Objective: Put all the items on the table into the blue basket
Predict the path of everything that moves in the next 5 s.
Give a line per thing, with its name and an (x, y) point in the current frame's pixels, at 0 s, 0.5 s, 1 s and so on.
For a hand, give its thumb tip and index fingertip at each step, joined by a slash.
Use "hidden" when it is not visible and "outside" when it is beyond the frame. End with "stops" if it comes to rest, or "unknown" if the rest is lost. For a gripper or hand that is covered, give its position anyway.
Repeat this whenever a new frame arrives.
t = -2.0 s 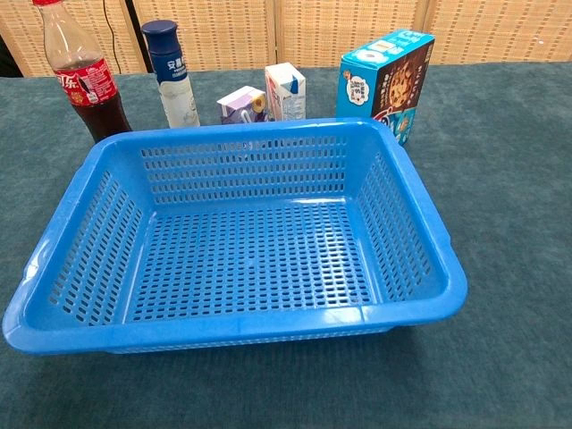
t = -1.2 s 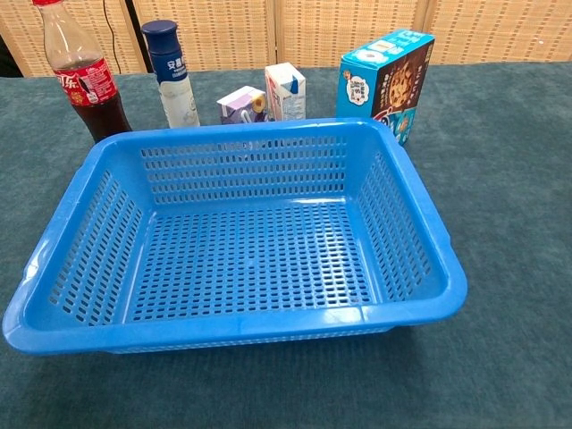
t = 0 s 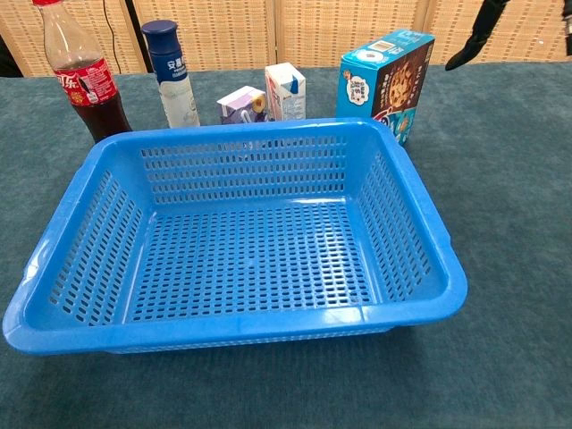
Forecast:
blue cookie box: (382, 94) (383, 94) (400, 60) (423, 19) (340, 76) (310, 136) (356, 161) (338, 176) stops
right robot hand: (447, 68)/(416, 0) (409, 93)/(351, 48) (422, 51)/(378, 14) outside (359, 95)/(268, 20) (359, 131)/(277, 85) (404, 143)/(289, 99) (457, 57)/(429, 0) outside outside outside

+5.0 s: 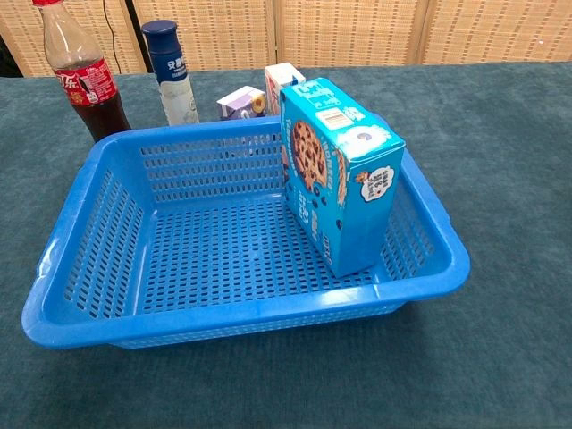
cola bottle with red cap: (87, 80) (87, 80) (95, 77) (73, 42) (91, 9) (174, 64) (222, 139) (239, 183) (248, 189) stops
left robot hand: outside (87, 90)/(70, 24) (115, 88)/(117, 53) (95, 60)/(95, 23) outside outside (232, 169)/(294, 90) (238, 208)/(314, 78) (179, 131)/(255, 34) outside outside

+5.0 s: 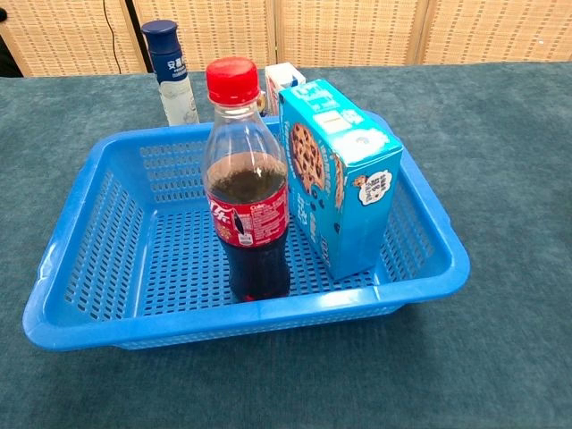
white and navy yogurt bottle: (174, 85) (174, 85) (174, 85) (173, 75) (169, 59) (158, 47) (193, 92) (231, 155) (239, 176) stops
left robot hand: outside (110, 85)/(88, 24) (164, 93)/(147, 38) (178, 79)/(166, 41) (167, 64)/(173, 30) (145, 48)/(181, 12) (178, 98)/(208, 49) (210, 168)/(255, 92) (182, 132)/(238, 47) (137, 68)/(154, 5) (164, 63)/(158, 16)

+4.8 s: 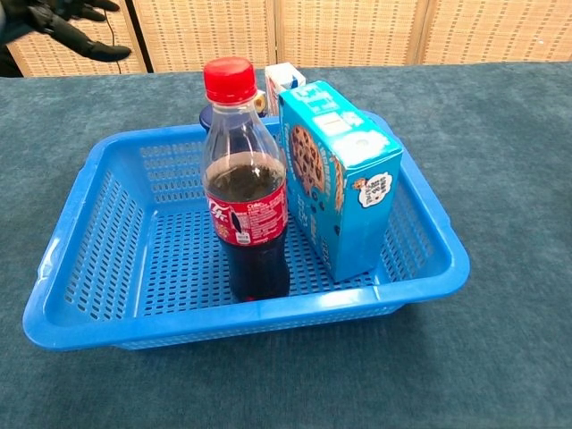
purple juice carton: (245, 120) (245, 120) (245, 120) (243, 120) (234, 114) (227, 84) (198, 78) (180, 86) (201, 139) (228, 193) (228, 193)
left robot hand: (130, 52)/(118, 7) (214, 80)/(217, 30) (228, 92)/(243, 48) (223, 114)/(246, 72) (213, 123)/(237, 82) (203, 104)/(227, 52) (186, 88)/(221, 42) (177, 88)/(218, 46) (196, 145)/(229, 95) (190, 136)/(241, 64) (184, 77)/(223, 0)

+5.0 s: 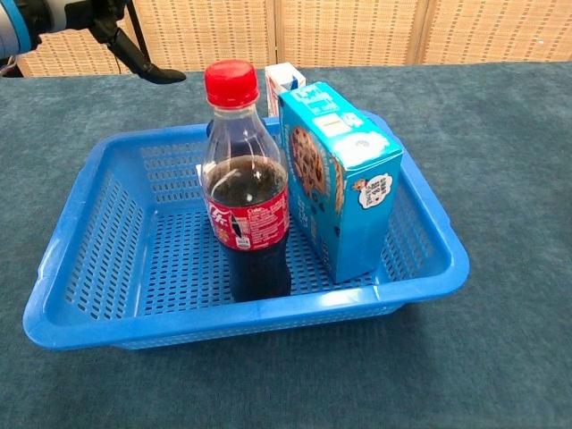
white milk carton: (287, 104) (287, 104) (287, 104) (287, 104) (282, 93) (269, 47) (185, 9) (139, 119) (154, 195) (184, 235) (200, 241)
left robot hand: (184, 77)/(223, 0) (221, 83)/(269, 13) (248, 90)/(298, 30) (266, 98)/(309, 54) (275, 80)/(294, 55) (256, 32)/(278, 4) outside (86, 88)/(150, 75) (111, 178)/(167, 166) (134, 207)/(199, 177) (99, 170)/(192, 80)

